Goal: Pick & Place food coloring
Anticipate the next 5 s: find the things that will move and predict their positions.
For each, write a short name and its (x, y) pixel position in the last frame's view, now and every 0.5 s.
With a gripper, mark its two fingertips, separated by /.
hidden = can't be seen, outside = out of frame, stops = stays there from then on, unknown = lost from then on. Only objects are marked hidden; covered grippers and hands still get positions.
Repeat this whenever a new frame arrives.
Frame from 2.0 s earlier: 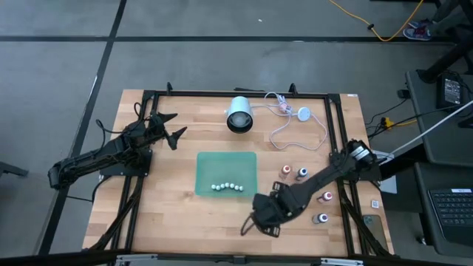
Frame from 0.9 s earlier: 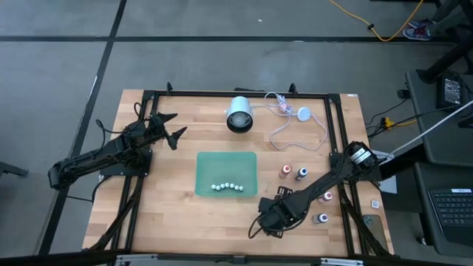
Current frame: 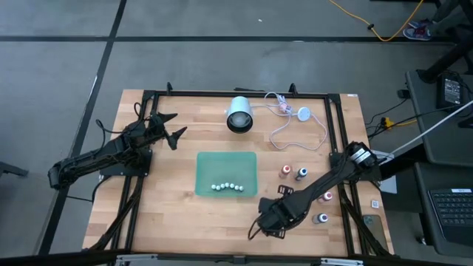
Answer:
robot's right gripper: (277, 213)/(278, 210) (268, 205)/(268, 202) (255, 188)/(255, 185) (247, 184)/(247, 181) (246, 186)/(246, 184) (244, 188)/(245, 185) (243, 187)/(244, 185) (243, 190)/(245, 182) (243, 187)/(245, 179) (249, 199)/(251, 185) (275, 215)/(271, 201)

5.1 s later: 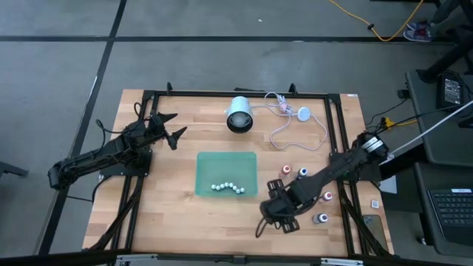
robot's right gripper: (278, 217)/(273, 202) (278, 215)/(273, 202) (274, 215)/(269, 202) (273, 214)/(269, 203) (274, 209)/(273, 206) (268, 200)/(267, 197) (241, 184)/(240, 181) (238, 185)/(238, 182) (239, 187)/(239, 183) (239, 188)/(240, 183) (240, 178)/(240, 172)

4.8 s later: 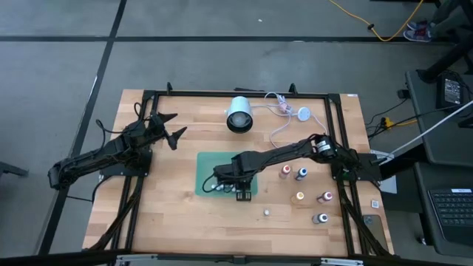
robot's right gripper: (242, 185)/(242, 179) (244, 179)/(244, 173) (274, 208)/(268, 193) (277, 220)/(271, 207) (270, 220)/(264, 207) (270, 216)/(267, 208) (268, 215)/(266, 211) (265, 217)/(263, 210) (265, 216)/(264, 212) (264, 211)/(263, 208) (247, 195)/(246, 192)

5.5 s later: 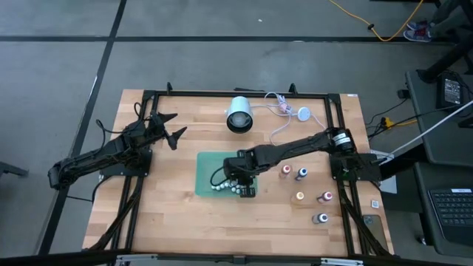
robot's right gripper: (240, 180)/(240, 177) (241, 182)/(241, 178) (241, 183)/(241, 176) (243, 180)/(244, 172) (254, 176)/(257, 165) (270, 167)/(276, 159) (283, 169)/(291, 159) (281, 172)/(289, 161) (282, 173)/(290, 163) (283, 173)/(289, 165) (284, 171)/(287, 167)

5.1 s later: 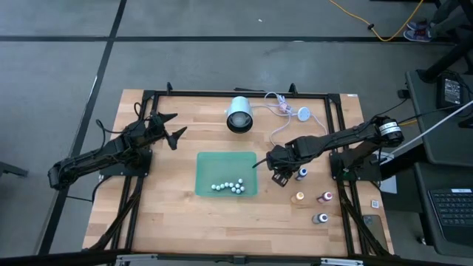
robot's right gripper: (284, 171)/(287, 167) (286, 171)/(289, 166) (282, 167)/(284, 161) (261, 162)/(263, 156) (239, 162)/(240, 156) (226, 163)/(227, 157) (217, 162)/(217, 156) (217, 164)/(218, 156) (217, 163)/(218, 154) (223, 167)/(225, 153) (252, 167)/(260, 155)

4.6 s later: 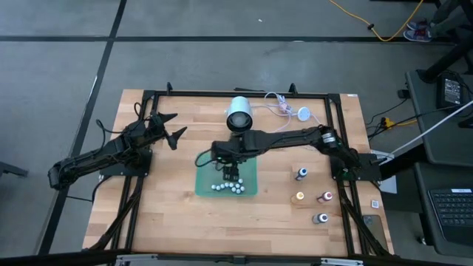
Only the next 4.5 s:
robot's right gripper: (226, 167)/(229, 153) (256, 167)/(264, 155) (277, 163)/(289, 155) (290, 164)/(303, 158) (294, 171)/(307, 167) (296, 173)/(306, 169) (300, 174)/(306, 172) (297, 171)/(302, 168) (279, 165)/(283, 161) (263, 159)/(266, 154)

